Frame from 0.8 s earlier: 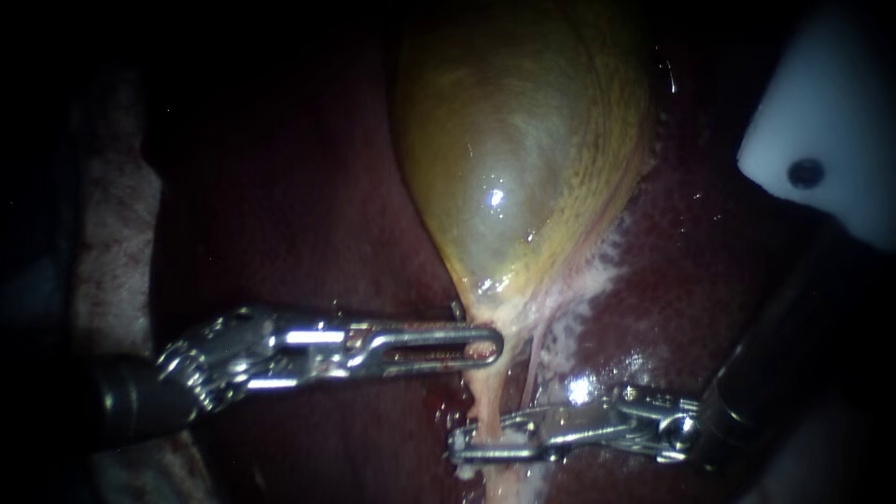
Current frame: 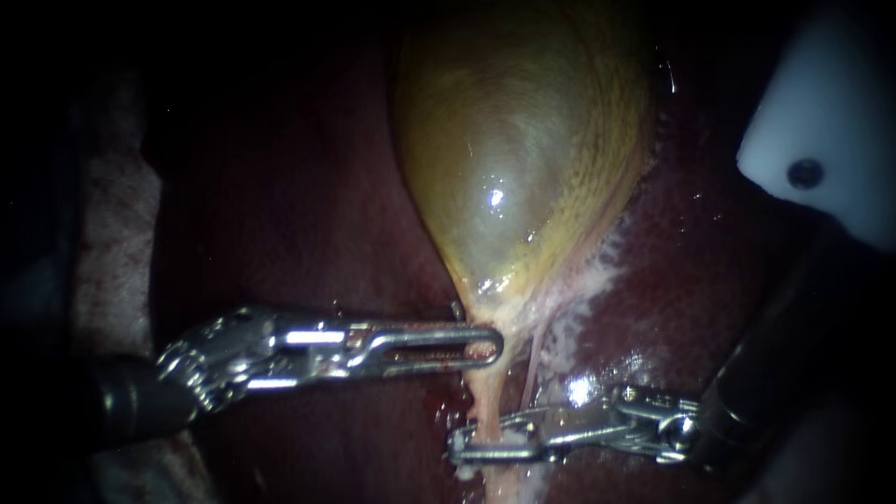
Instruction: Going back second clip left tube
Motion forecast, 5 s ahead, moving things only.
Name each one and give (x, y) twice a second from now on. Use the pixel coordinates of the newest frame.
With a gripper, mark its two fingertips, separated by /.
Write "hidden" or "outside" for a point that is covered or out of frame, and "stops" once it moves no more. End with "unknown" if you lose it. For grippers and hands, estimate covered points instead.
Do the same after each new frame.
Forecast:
right gripper: (455, 435)/(454, 454) (462, 425)/(461, 464) (472, 416)/(472, 473) (484, 411)/(489, 472) (468, 411)/(475, 471) (452, 410)/(461, 470) (473, 402)/(484, 465) (507, 381)/(517, 447) (556, 357)/(563, 426) (595, 337)/(600, 409) (593, 337)/(599, 409)

